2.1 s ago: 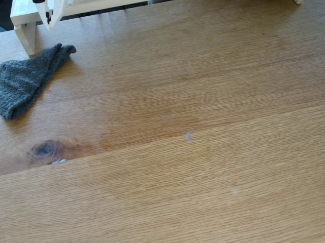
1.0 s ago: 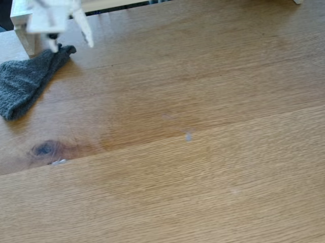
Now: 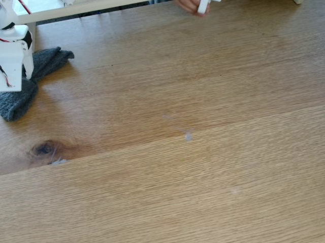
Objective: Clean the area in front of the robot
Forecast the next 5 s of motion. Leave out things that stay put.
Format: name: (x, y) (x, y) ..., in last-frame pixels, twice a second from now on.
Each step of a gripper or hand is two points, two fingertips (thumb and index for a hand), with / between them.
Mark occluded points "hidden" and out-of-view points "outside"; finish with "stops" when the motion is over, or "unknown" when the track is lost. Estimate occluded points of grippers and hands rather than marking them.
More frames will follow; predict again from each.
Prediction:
dark grey cloth: (26, 82) (67, 85) (166, 85) (211, 101) (194, 139) (149, 129) (185, 115) (152, 130) (86, 155) (38, 178) (59, 164)
white robot gripper: (15, 81)/(28, 79) (52, 78)/(67, 74) (153, 81)/(164, 71) (200, 102)/(207, 91) (184, 136)/(193, 124) (141, 121)/(150, 111) (175, 111)/(181, 100) (141, 127)/(151, 116) (75, 149)/(89, 143) (25, 170)/(42, 167) (50, 158)/(66, 155)
human hand: (193, 10)/(204, 14) outside outside outside outside outside outside outside outside (269, 58)/(301, 62) outside

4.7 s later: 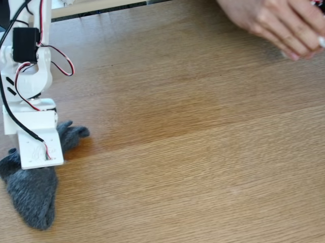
dark grey cloth: (38, 175) (77, 155) (90, 168) (50, 136) (4, 61) (19, 77) stops
white robot gripper: (25, 166)/(42, 164) (72, 152)/(87, 147) (83, 162)/(96, 156) (34, 134)/(50, 129) outside (0, 81)/(17, 76) (47, 61)/(55, 58) (78, 45)/(81, 43) (82, 35)/(84, 34) (80, 29)/(82, 27) (85, 28)/(88, 26)
human hand: (297, 41)/(324, 43) outside (265, 43)/(300, 46) outside outside outside outside outside outside outside outside

